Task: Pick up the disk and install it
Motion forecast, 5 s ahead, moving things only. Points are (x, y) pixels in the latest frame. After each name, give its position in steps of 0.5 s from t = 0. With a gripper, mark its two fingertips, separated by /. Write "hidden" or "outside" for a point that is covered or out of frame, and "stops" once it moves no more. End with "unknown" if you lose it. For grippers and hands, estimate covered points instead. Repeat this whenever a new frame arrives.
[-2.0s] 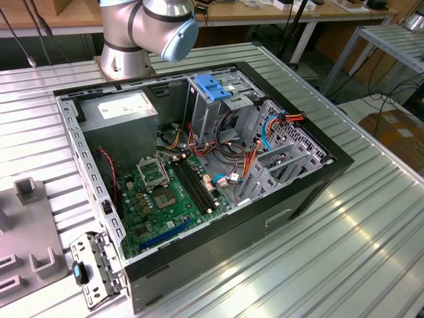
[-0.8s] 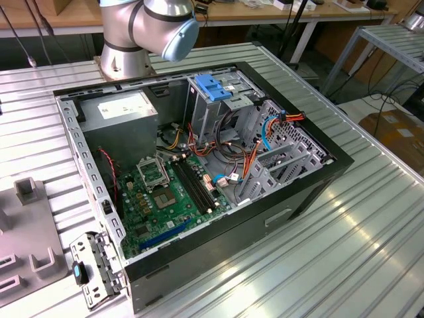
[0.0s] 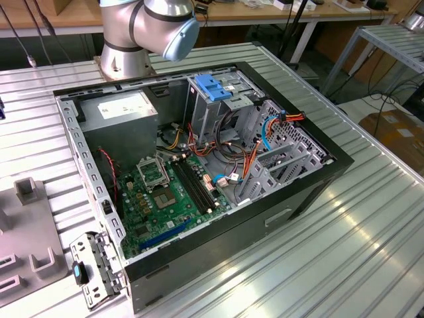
hard disk in blue caddy: (2, 108) (4, 102) (6, 96) (7, 90) (9, 84) (11, 77) (13, 73) (17, 70) (20, 67) (23, 64) (27, 61)

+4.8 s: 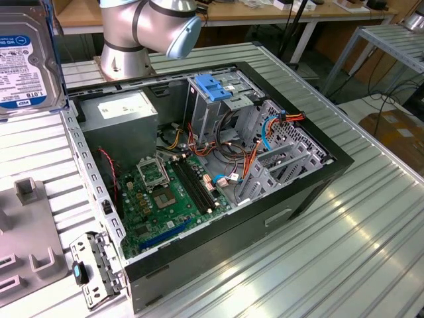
hard disk in blue caddy: (25, 62) (29, 61) (33, 61) (36, 60) (39, 60) (42, 60) (44, 60) (47, 60) (50, 65) (55, 68) (63, 69)
gripper: outside outside outside outside (4, 36)/(8, 49) (13, 36)/(17, 49) (13, 36)/(18, 49) (14, 37)/(19, 51) (16, 43)/(21, 57) (21, 47)/(26, 61) (37, 46)/(42, 59)

